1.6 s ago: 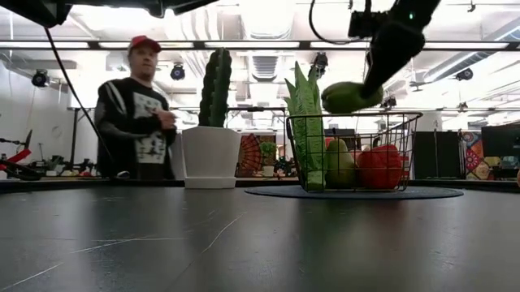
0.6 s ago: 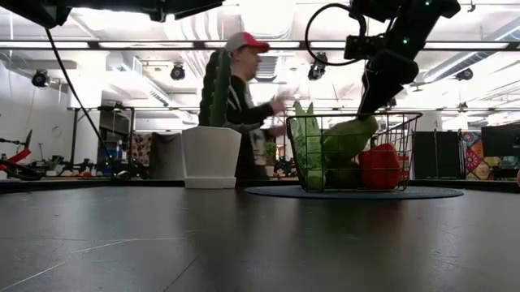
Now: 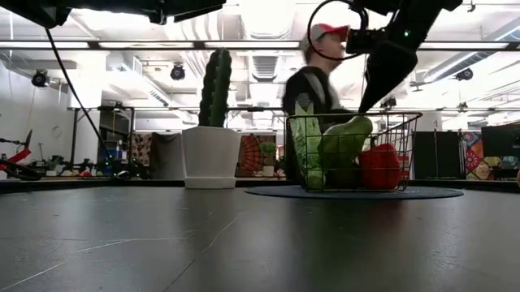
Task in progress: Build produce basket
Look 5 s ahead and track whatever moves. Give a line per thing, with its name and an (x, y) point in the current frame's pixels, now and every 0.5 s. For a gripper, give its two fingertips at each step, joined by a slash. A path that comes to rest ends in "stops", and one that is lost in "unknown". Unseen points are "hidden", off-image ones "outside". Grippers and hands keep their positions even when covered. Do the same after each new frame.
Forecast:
tan potato: (518, 178) (518, 178) (518, 178) (518, 178) (518, 178) (518, 176) (444, 122) (343, 57) (338, 82) (340, 106) (344, 130)
right gripper: (357, 114)/(365, 108) (370, 74)/(363, 56) (416, 61)/(409, 55) (491, 108)/(495, 118) (518, 161)/(518, 151) (518, 172)/(518, 162) (440, 119)/(451, 113) (332, 50)/(357, 51) (326, 79)/(351, 78) (328, 103)/(353, 103) (320, 114)/(347, 116)

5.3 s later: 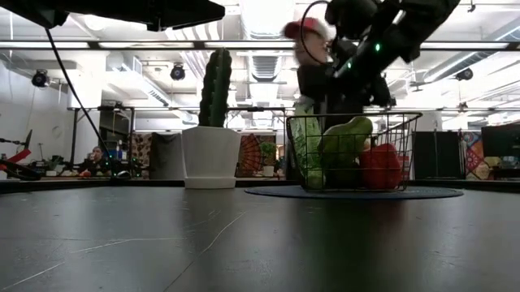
orange fruit: hidden hidden hidden hidden hidden hidden hidden (409, 66) (380, 90) (344, 120) (336, 127)
right gripper: (315, 116)/(344, 120) (291, 58)/(312, 74) (392, 65)/(357, 18) (460, 23)/(445, 6) outside outside outside (401, 59)/(427, 57) (372, 87)/(395, 82) (335, 121)/(356, 113) (327, 128)/(351, 118)

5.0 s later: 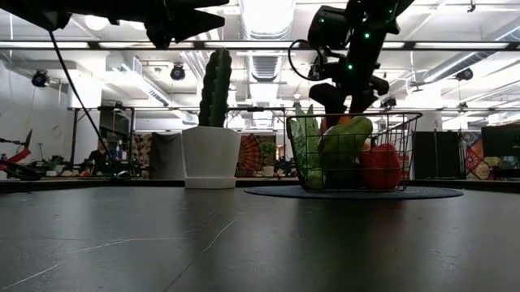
orange fruit: (336, 127) (336, 128) (336, 128) (331, 132) (365, 147) (375, 151) stops
left gripper: (224, 21)/(229, 1) (224, 22)/(229, 1) (224, 22)/(229, 1) (224, 21)/(229, 0) (224, 21)/(229, 0) (222, 27)/(226, 5) (182, 34)/(176, 19) (147, 43)/(143, 35) (128, 46)/(126, 42) (123, 46)/(123, 42) (126, 55)/(125, 50)
right gripper: (327, 128)/(351, 118) (317, 95)/(337, 92) (336, 92)/(340, 92) (328, 114)/(332, 113) (323, 122)/(326, 121) (323, 111)/(326, 111) (337, 76)/(339, 79) (368, 57)/(370, 60) (392, 49)/(392, 52) (440, 36)/(448, 41) (408, 32)/(409, 36)

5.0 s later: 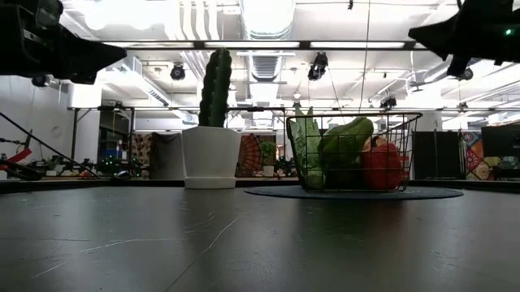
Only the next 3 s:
left gripper: (126, 55)/(125, 50) (128, 62)/(127, 57) (129, 69)/(128, 64) (130, 75)/(130, 71) (131, 81)/(130, 77) stops
right gripper: (408, 32)/(409, 36) (403, 51)/(404, 55) (399, 70)/(400, 74) (397, 78)/(398, 81) stops

